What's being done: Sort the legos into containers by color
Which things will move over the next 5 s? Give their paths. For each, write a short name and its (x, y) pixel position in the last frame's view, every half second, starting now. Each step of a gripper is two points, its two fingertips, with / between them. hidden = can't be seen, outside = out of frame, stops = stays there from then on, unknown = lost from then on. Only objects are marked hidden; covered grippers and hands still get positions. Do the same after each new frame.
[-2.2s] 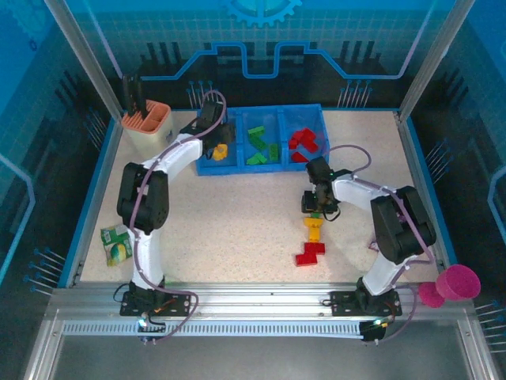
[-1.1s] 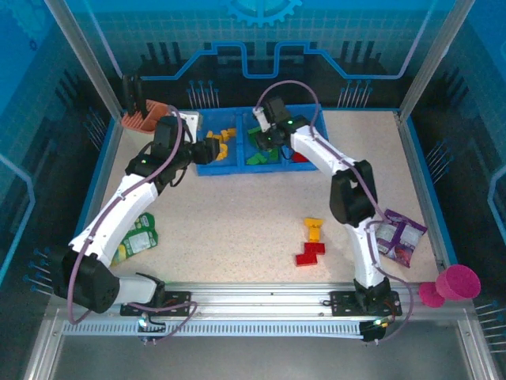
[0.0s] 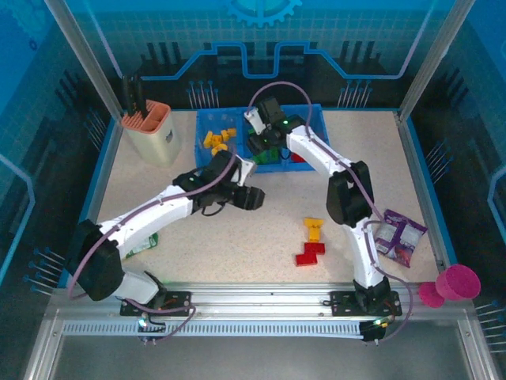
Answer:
long flat yellow lego: (314, 222) hidden hidden hidden hidden hidden hidden (300, 228) (274, 210) (253, 180) hidden
square yellow lego brick: (314, 234) (314, 234) (314, 234) (314, 234) (314, 234) (314, 234) (312, 235) (308, 237) (302, 238) stops
robot's left gripper: (244, 192)/(261, 198) (280, 214)/(296, 226) (296, 221)/(315, 231) (305, 216)/(326, 225) (304, 214)/(324, 225) (304, 214)/(322, 224) (305, 218)/(316, 224) (302, 220)/(307, 223) (274, 209)/(280, 211) (229, 144)/(235, 145) (218, 140)/(224, 140)
robot's right gripper: (252, 147)/(265, 138) (276, 136)/(295, 126) (318, 170)/(340, 164) (327, 177)/(349, 178) (329, 178)/(352, 182) (327, 178)/(350, 183) (325, 180)/(348, 185) (321, 168)/(344, 174) (317, 159)/(341, 165) (309, 166)/(334, 170) (308, 166)/(333, 168)

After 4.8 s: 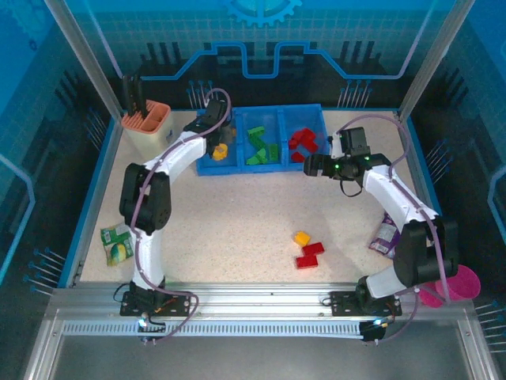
red lego brick: (313, 249) (313, 249) (313, 249) (313, 249) (313, 249) (313, 249) (317, 255) stops
robot's left gripper: (216, 131)/(222, 131) (218, 140)/(226, 140) (212, 136)/(224, 136) (258, 190)/(272, 198) (290, 224)/(306, 235) (292, 228)/(307, 241) (291, 231)/(305, 242) (288, 229)/(297, 235) (225, 154)/(236, 156) (209, 130)/(219, 130) (214, 135)/(225, 136)
robot's right gripper: (308, 167)/(333, 170) (303, 164)/(329, 165) (296, 167)/(322, 166) (316, 164)/(344, 165) (323, 175)/(350, 176) (327, 177)/(354, 180) (326, 178)/(353, 181) (326, 180)/(352, 183) (312, 224)/(337, 233) (306, 249)/(333, 258) (311, 254)/(338, 263)

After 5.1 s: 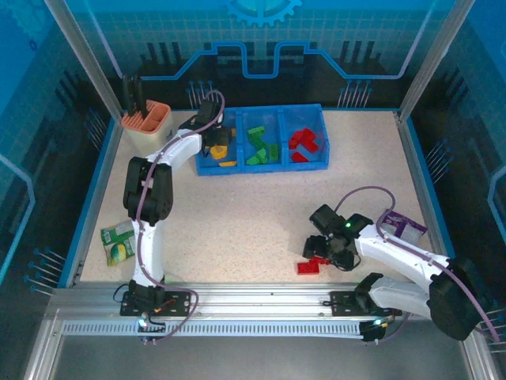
red lego brick: (319, 258) (320, 260) (314, 230) hidden hidden hidden (298, 151) stops
robot's left gripper: (213, 135)/(225, 136) (211, 132)/(228, 133) (197, 112)/(218, 113) (176, 117)/(204, 121) (170, 122)/(199, 127) (170, 123)/(199, 128) (169, 123)/(199, 128) (165, 124)/(196, 129) (169, 126)/(200, 131) stops
robot's right gripper: (310, 255)/(337, 263) (312, 259)/(331, 263) (305, 231)/(323, 233) (297, 166)/(314, 165) (295, 145)/(311, 145) (293, 141)/(308, 141) (292, 136)/(312, 136) (293, 156)/(316, 150) (308, 256)/(333, 267) (299, 257)/(316, 278) (301, 260)/(310, 273)

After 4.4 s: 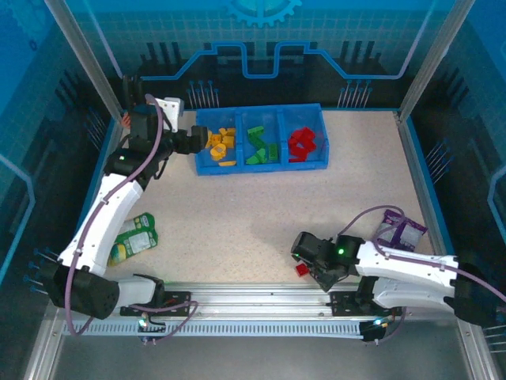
red lego brick: (307, 268) (307, 261) (308, 255) (299, 158) (303, 139) stops
robot's left gripper: (172, 127)/(202, 130) (170, 126)/(200, 129) (168, 127)/(197, 128) (161, 124)/(190, 122) (164, 126)/(192, 124) (172, 131)/(198, 129) (162, 123)/(190, 121) (147, 167)/(173, 160) (163, 184)/(188, 182) (164, 175)/(191, 174) (164, 176)/(191, 175)
robot's right gripper: (301, 258)/(319, 278) (299, 259)/(311, 275) (305, 249)/(311, 256) (297, 148)/(305, 147) (304, 142)/(311, 142) (300, 141)/(308, 140) (294, 139)/(307, 136) (303, 155)/(324, 150) (311, 190)/(337, 182) (316, 188)/(342, 180) (324, 178)/(350, 172)

